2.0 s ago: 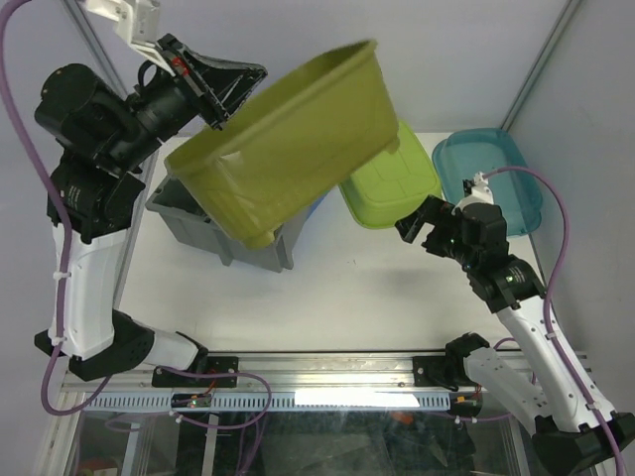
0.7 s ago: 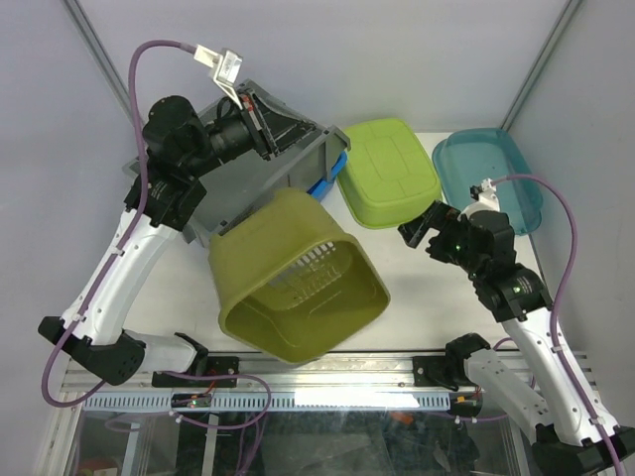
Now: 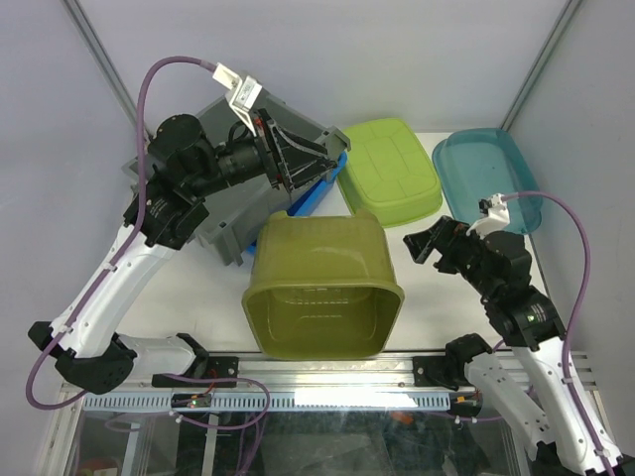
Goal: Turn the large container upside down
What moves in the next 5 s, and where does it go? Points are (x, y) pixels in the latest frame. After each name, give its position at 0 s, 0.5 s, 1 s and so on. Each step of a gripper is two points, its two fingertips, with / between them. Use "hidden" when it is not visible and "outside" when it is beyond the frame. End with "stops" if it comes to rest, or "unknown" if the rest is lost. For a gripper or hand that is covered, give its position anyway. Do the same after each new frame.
olive slotted basket: (322, 287) (320, 286) (316, 284) (305, 280) stops
robot's left gripper: (327, 149)/(338, 160) (337, 202)/(356, 237) (383, 275)/(411, 323) (362, 259)/(401, 297) (350, 249)/(389, 287) (306, 220)/(348, 247) (297, 216)/(342, 238) (297, 215)/(343, 236) (298, 218)/(344, 239) (300, 219)/(346, 240) (301, 221)/(347, 243)
robot's right gripper: (406, 237)/(436, 243) (441, 231)/(474, 234) (447, 232)/(481, 238) (450, 231)/(483, 239) (420, 254)/(450, 244) (392, 307)/(404, 278) (399, 291)/(416, 264) (397, 304)/(407, 271) (393, 299)/(403, 268) (391, 294)/(401, 264) (388, 288)/(398, 258)

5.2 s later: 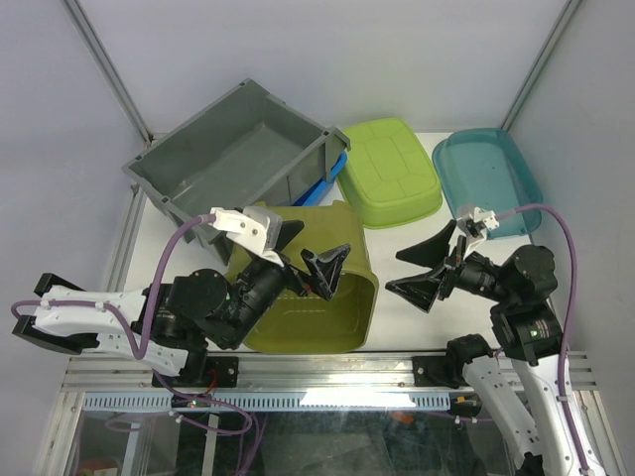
olive slotted basket: (301, 279) (301, 279) (301, 279) (305, 274) (338, 263) (372, 262) (331, 309) (323, 315) (323, 315) (323, 315) (338, 307)
robot's left gripper: (302, 223)/(348, 245) (301, 219)/(347, 241) (302, 217)/(347, 239) (303, 218)/(349, 239) (301, 219)/(345, 240) (320, 232)/(362, 257) (333, 243)/(373, 267) (362, 274)/(399, 303) (361, 298)/(397, 326) (359, 337)/(387, 361) (389, 343)/(391, 344)
robot's right gripper: (386, 283)/(395, 254) (383, 281)/(391, 251) (372, 287)/(378, 254) (359, 273)/(382, 246) (397, 232)/(435, 226) (426, 227)/(462, 236) (441, 227)/(480, 227) (427, 232)/(464, 235) (445, 227)/(484, 235) (442, 227)/(480, 236) (487, 193)/(532, 207)

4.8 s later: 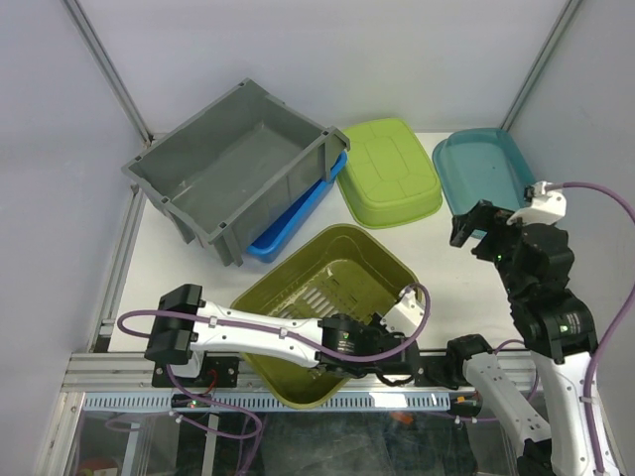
olive slotted basket: (323, 315) (367, 290) (423, 256) (406, 281) (409, 284) (422, 288) (426, 293) (428, 294) (436, 293) (448, 289) (470, 287)
robot's left gripper: (380, 349)/(382, 350) (416, 288)/(418, 289) (426, 222)/(426, 221) (405, 233)/(405, 231) (391, 246)/(391, 228) (379, 249)/(399, 235) (397, 232)/(425, 232) (354, 245)/(381, 259) (329, 313)/(361, 329) (359, 262)/(387, 275) (406, 239)/(430, 251)
robot's right gripper: (457, 216)/(498, 226) (532, 175)/(582, 195) (539, 175)/(590, 197) (537, 181)/(588, 203) (527, 191)/(577, 211) (508, 207)/(557, 224) (500, 215)/(549, 228) (442, 226)/(482, 226) (428, 211)/(462, 214) (456, 208)/(496, 213) (465, 216)/(506, 223)

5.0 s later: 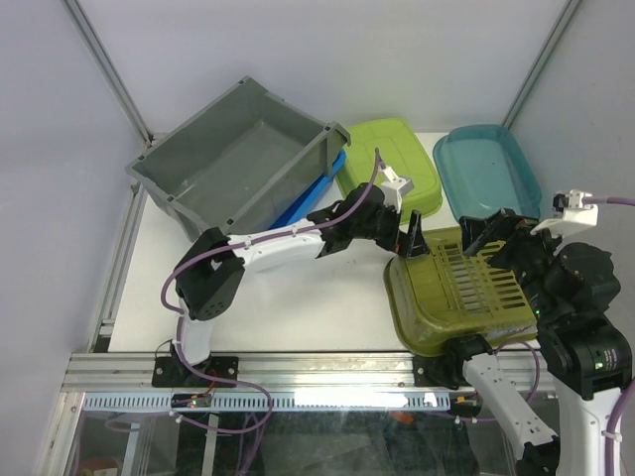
olive slotted basket: (469, 288) (475, 286) (479, 284) (485, 281) stops
large gray crate: (238, 166) (238, 166) (238, 166) (238, 166) (238, 166) (238, 166) (238, 166) (243, 172) (240, 148) (264, 157) (311, 223)
blue plastic tub: (267, 189) (267, 189) (267, 189) (267, 189) (267, 189) (267, 189) (267, 189) (258, 181) hidden (222, 168) (215, 166)
robot's left gripper: (405, 239)/(430, 251) (378, 186)/(408, 200) (251, 154)/(289, 156) (267, 179)/(311, 186) (248, 162)/(291, 169) (273, 173)/(300, 181) (278, 174)/(292, 178) (278, 160)/(283, 161) (239, 133)/(245, 134) (259, 140)/(264, 140) (306, 193)/(308, 191)
robot's right gripper: (465, 216)/(506, 222) (442, 232)/(481, 233) (335, 280)/(364, 269) (373, 264)/(410, 259) (341, 237)/(376, 235) (314, 230)/(345, 231) (303, 229)/(330, 231) (296, 220)/(321, 226) (243, 204)/(266, 208) (324, 201)/(353, 204) (462, 198)/(499, 211)

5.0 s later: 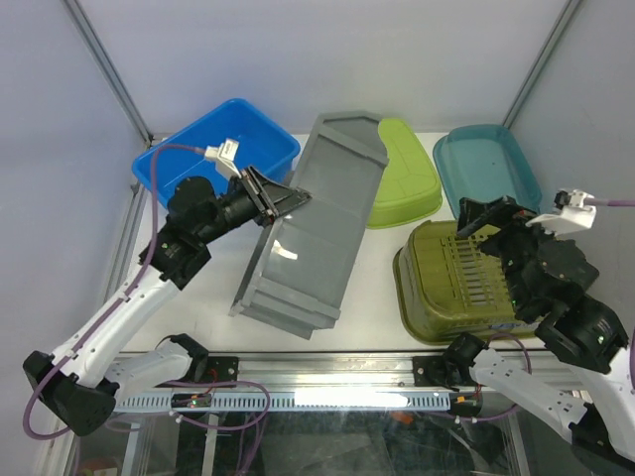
large gray crate: (312, 224) (310, 235) (284, 259) (291, 258) (316, 270) (322, 274) (336, 259) (334, 258) (328, 262) stops
robot's left gripper: (306, 194)/(308, 192) (284, 208)/(282, 205) (242, 239)/(239, 237) (240, 251)/(237, 244) (239, 296)/(250, 267) (235, 267)/(260, 245) (272, 230)/(302, 220) (264, 214)/(297, 209) (240, 165)/(276, 163) (218, 156)/(250, 147) (251, 134)/(279, 122)
robot's right gripper: (463, 198)/(501, 211) (459, 201)/(501, 214) (454, 203)/(495, 215) (448, 204)/(488, 215) (442, 205)/(482, 215) (436, 206)/(475, 216) (430, 215)/(470, 222) (428, 221)/(467, 227) (417, 216)/(456, 221) (403, 211)/(443, 214) (396, 211)/(436, 213)

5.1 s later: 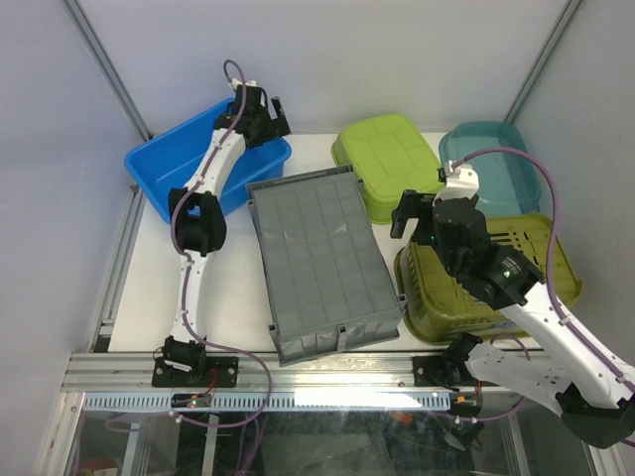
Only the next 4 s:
blue plastic tub: (207, 164) (196, 158) (237, 139) (315, 111) (292, 102) (249, 126) (242, 156) (242, 172) (242, 172)
robot's left gripper: (262, 143)/(289, 132) (275, 153)/(280, 151) (287, 145)/(293, 144) (323, 86)/(327, 84) (257, 85)/(256, 80) (202, 138)/(197, 117) (168, 179)/(185, 152) (131, 168)/(162, 144) (192, 222)/(226, 211)
robot's right gripper: (395, 212)/(435, 213) (393, 210)/(433, 212) (395, 212)/(434, 214) (402, 216)/(440, 220) (407, 222)/(444, 227) (399, 222)/(435, 226) (397, 225)/(434, 229) (398, 224)/(434, 228) (403, 206)/(444, 211)

